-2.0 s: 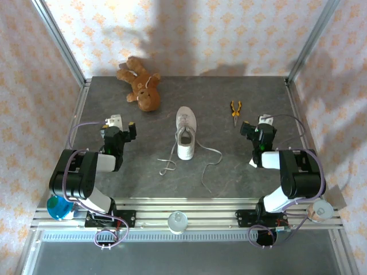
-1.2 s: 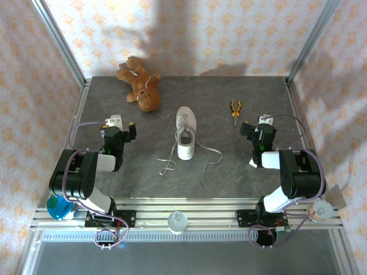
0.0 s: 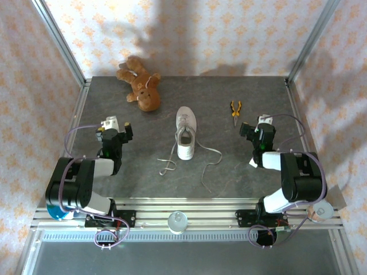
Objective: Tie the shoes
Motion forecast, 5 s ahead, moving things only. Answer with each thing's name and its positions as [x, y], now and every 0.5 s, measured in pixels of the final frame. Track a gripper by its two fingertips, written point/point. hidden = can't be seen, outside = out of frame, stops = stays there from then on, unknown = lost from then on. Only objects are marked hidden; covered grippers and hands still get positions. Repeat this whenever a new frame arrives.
white shoelace: [190, 150] [190, 150] [190, 150] [190, 150] [190, 150] [185, 134] [191, 121] [194, 122] [196, 124] [197, 125] [194, 117]
robot's left gripper: [105, 127]/[125, 124] [104, 124]/[118, 118] [150, 156]/[160, 154] [162, 159]/[172, 157] [159, 154]/[159, 154] [158, 95]/[158, 95] [212, 72]/[212, 72] [206, 82]/[206, 82] [192, 91]/[192, 91] [199, 113]/[199, 113] [173, 46]/[173, 46]
robot's right gripper: [247, 124]/[266, 128] [244, 117]/[258, 122] [221, 156]/[233, 159] [207, 165]/[221, 167] [216, 165]/[216, 165] [221, 136]/[221, 136] [204, 126]/[204, 126] [202, 121]/[202, 121] [213, 117]/[214, 117] [223, 114]/[223, 114] [217, 113]/[217, 113]

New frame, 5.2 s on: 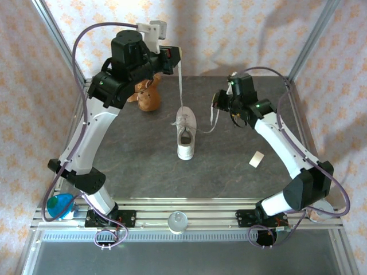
white shoelace: [192, 113] [190, 114] [193, 113] [201, 120] [203, 132] [197, 132] [194, 133] stops
robot's left gripper: [179, 50]/[179, 50] [194, 54]/[194, 54] [196, 62]/[196, 62] [222, 85]/[222, 85] [222, 119]/[228, 125] [183, 106]/[193, 111] [165, 123]/[174, 128] [171, 120]/[177, 124] [172, 120]/[172, 120] stops
robot's right gripper: [216, 99]/[216, 99] [198, 108]/[198, 108] [210, 95]/[210, 95] [231, 109]/[231, 109] [230, 109]/[231, 109] [209, 103]/[209, 103] [176, 111]/[176, 111] [174, 111]/[174, 111] [175, 111]/[184, 113] [207, 138]/[220, 139] [209, 156]/[222, 154]

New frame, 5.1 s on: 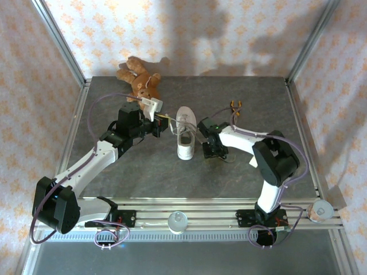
white shoelace: [193, 133] [191, 127] [189, 121] [189, 120] [190, 121] [191, 123] [192, 125] [192, 126] stops
robot's left gripper: [170, 119]/[170, 119] [172, 108]/[172, 108] [189, 99]/[189, 99] [190, 103]/[190, 103] [196, 116]/[196, 116] [198, 124]/[198, 124] [195, 120]/[195, 120] stops
robot's right gripper: [209, 156]/[219, 154] [212, 131]/[212, 131] [206, 112]/[206, 112] [206, 97]/[206, 97] [203, 97]/[203, 97] [201, 95]/[201, 95] [203, 93]/[203, 93] [209, 107]/[219, 111] [202, 126]/[208, 129] [196, 123]/[200, 125] [197, 124]/[201, 127]

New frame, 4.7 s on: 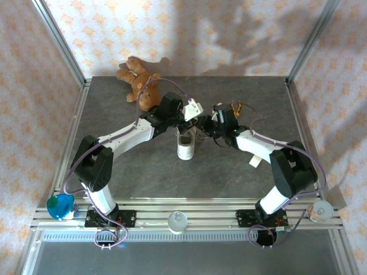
robot's left gripper: [196, 118]/[196, 118] [195, 118]/[195, 118] [194, 115]/[194, 115] [194, 116]/[194, 116] [193, 115]/[193, 115] [190, 114]/[190, 114] [190, 112]/[190, 112] [190, 113]/[190, 113] [196, 119]/[196, 119] [196, 120]/[196, 120] [193, 118]/[197, 124]
robot's right gripper: [195, 123]/[199, 125] [201, 123]/[206, 125] [200, 133]/[206, 125] [199, 135]/[203, 127] [196, 129]/[199, 123] [194, 124]/[195, 121] [197, 123]/[197, 123] [197, 122]/[197, 122] [194, 124]/[195, 124] [196, 120]/[196, 120] [197, 121]/[197, 121]

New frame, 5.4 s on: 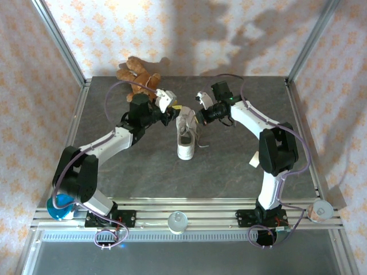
robot's left gripper: [177, 102]/[181, 107] [177, 114]/[181, 118] [180, 119]/[185, 126] [189, 124]/[189, 124] [185, 116]/[191, 120] [184, 122]/[191, 125] [193, 123]/[193, 123] [195, 126]/[200, 130] [180, 111]/[186, 116] [186, 118]/[188, 124] [192, 117]/[193, 124]

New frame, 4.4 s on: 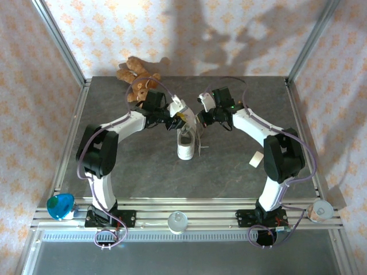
robot's left gripper: [184, 116]/[186, 121] [191, 116]/[192, 123] [194, 119]/[194, 124] [194, 122]/[194, 125] [197, 121]/[197, 126] [200, 121]/[201, 124] [195, 121]/[195, 121] [186, 118]/[186, 118] [179, 115]/[179, 115] [168, 117]/[168, 117] [157, 123]/[157, 123]
robot's right gripper: [199, 117]/[199, 117] [198, 115]/[198, 115] [196, 116]/[196, 116] [200, 115]/[200, 115] [199, 112]/[199, 112] [199, 112]/[199, 112] [200, 111]/[200, 111] [198, 112]/[198, 112] [193, 117]/[193, 117] [185, 118]/[185, 118] [183, 121]/[183, 121]

